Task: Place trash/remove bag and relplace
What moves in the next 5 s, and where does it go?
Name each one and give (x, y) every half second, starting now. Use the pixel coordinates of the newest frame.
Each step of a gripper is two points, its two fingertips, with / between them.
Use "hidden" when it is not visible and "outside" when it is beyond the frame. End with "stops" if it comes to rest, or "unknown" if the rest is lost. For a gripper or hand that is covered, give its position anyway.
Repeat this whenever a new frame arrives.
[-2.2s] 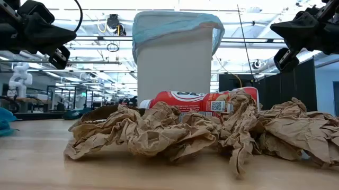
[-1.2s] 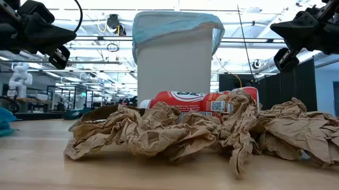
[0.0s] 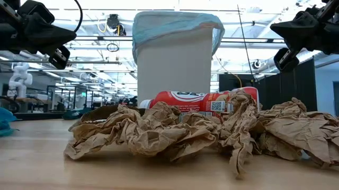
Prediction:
robot's left gripper: (74, 39)/(74, 39) (78, 40)/(78, 40) (80, 41)/(80, 41) (88, 30)/(88, 30) (90, 37)/(90, 37) outside outside outside outside stops
robot's right gripper: (271, 28)/(271, 28) (276, 8)/(276, 8) (268, 15)/(268, 15) (265, 19)/(265, 19) (265, 19)/(265, 20) outside outside outside outside outside outside

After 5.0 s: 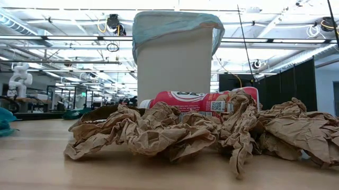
robot's right gripper: outside outside outside outside outside outside outside outside outside (274, 22)/(273, 23) (265, 78)/(271, 89)

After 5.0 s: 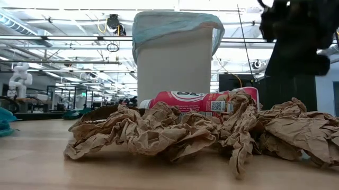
robot's right gripper: (265, 78)/(271, 89) (249, 92)/(257, 100) (247, 102)/(254, 110) (251, 118)/(252, 118) (246, 74)/(246, 74) outside outside (182, 8)/(182, 8) (177, 20)/(179, 23) (180, 6)/(183, 12) outside

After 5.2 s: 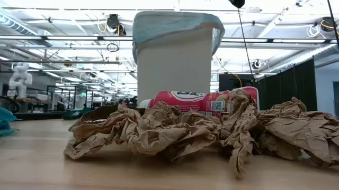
red plastic bottle: (201, 107) (201, 107) (201, 107) (201, 107) (201, 107) (201, 107) (201, 107) (201, 107) (201, 107) (196, 102) (190, 94)
large crumpled brown paper: (144, 133) (144, 133) (144, 133) (144, 133) (144, 133) (144, 133) (144, 133) (144, 133) (144, 133) (140, 133) (133, 134)
long twisted brown paper: (242, 130) (242, 130) (242, 130) (242, 130) (242, 130) (242, 130) (242, 130) (242, 130) (242, 130) (238, 132) (232, 136)
large crumpled brown paper: (303, 134) (303, 134) (303, 134) (303, 134) (303, 134) (303, 134) (303, 134) (303, 134) (303, 134) (312, 140) (326, 150)
robot's left gripper: outside (103, 7)/(103, 7) (114, 31)/(114, 31) (118, 31)/(118, 31) (115, 29)/(115, 29) (121, 24)/(121, 24) (124, 20)/(124, 20) outside outside outside outside
robot's right gripper: outside outside outside outside/(237, 0) outside outside (227, 6)/(230, 15) (222, 32)/(225, 42) (214, 57)/(220, 71) (205, 122)/(217, 125) (188, 59)/(193, 66)

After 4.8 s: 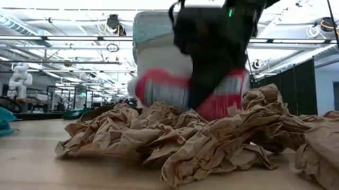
red plastic bottle: (190, 94) hidden hidden hidden (177, 2) hidden hidden hidden hidden hidden hidden
robot's right gripper: (192, 103)/(197, 107) outside outside outside/(179, 5) outside/(182, 9) outside/(183, 11) outside/(182, 10) outside (208, 2)/(216, 17) (226, 65)/(236, 75) (217, 78)/(226, 86)

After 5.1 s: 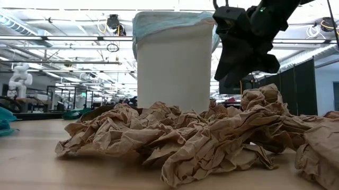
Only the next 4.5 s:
small brown paper wad: (215, 113) (216, 114) (216, 116) hidden hidden (170, 2) hidden hidden hidden hidden
robot's right gripper: (217, 79)/(226, 86) (213, 92)/(221, 98) (213, 111)/(222, 115) (203, 74)/(203, 74) outside outside (177, 15)/(179, 17) outside outside outside

